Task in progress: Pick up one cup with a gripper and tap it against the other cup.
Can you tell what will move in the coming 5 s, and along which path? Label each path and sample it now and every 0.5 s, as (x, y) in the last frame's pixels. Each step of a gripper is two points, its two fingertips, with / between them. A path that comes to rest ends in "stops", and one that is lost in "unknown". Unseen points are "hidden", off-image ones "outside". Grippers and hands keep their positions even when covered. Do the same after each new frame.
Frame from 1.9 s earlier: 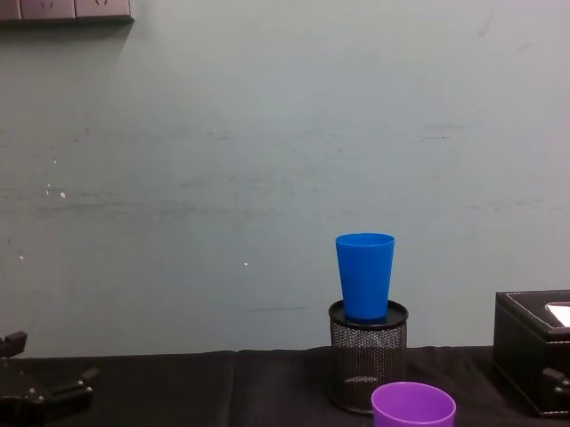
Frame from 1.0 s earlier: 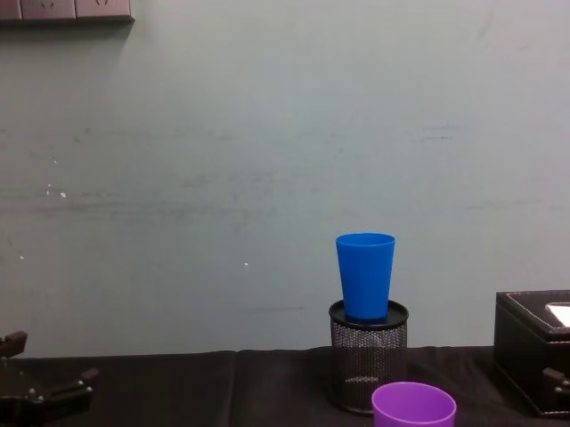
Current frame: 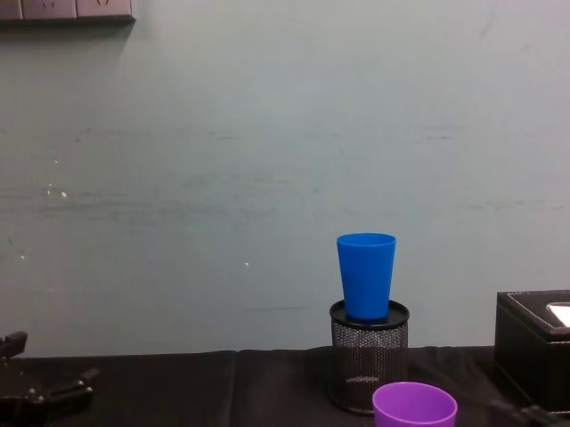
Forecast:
purple plastic cup: (412, 425) (407, 425) (412, 425) (412, 425) (412, 425) (423, 371) (427, 345) stops
robot's right gripper: outside/(489, 411) outside/(441, 419) outside/(439, 405) outside/(430, 400) outside/(422, 402) (382, 361)/(427, 341) (385, 326)/(430, 310) stops

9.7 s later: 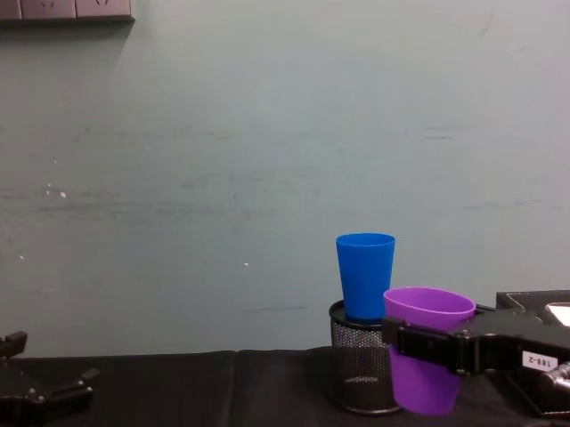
purple plastic cup: (428, 348) (428, 348) (428, 348) (428, 348) (428, 348) (428, 348) (428, 348) (422, 339) (415, 328) (401, 313) (387, 298)
robot's right gripper: (386, 329)/(430, 313) (386, 329)/(430, 313) (386, 329)/(430, 313) (386, 329)/(430, 313) (386, 329)/(430, 313) (386, 329)/(430, 313) (386, 329)/(430, 313) (386, 329)/(430, 313) (376, 313)/(419, 297) (354, 290)/(394, 279) (350, 279)/(389, 273)

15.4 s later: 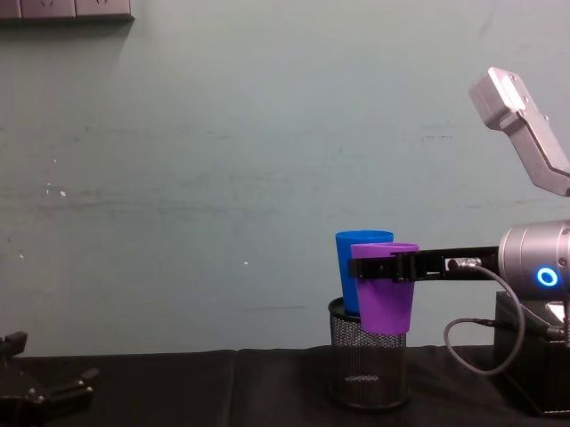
purple plastic cup: (385, 287) (385, 287) (385, 287) (385, 287) (385, 287) (385, 287) (385, 287) (385, 287) (390, 301) (409, 350) (415, 404)
robot's right gripper: (352, 269)/(390, 263) (352, 269)/(391, 263) (352, 269)/(391, 263) (352, 269)/(391, 263) (352, 269)/(391, 263) (352, 269)/(391, 263) (352, 269)/(390, 263) (352, 269)/(390, 263) (354, 275)/(393, 269) (368, 324)/(411, 307) (382, 400)/(427, 377)

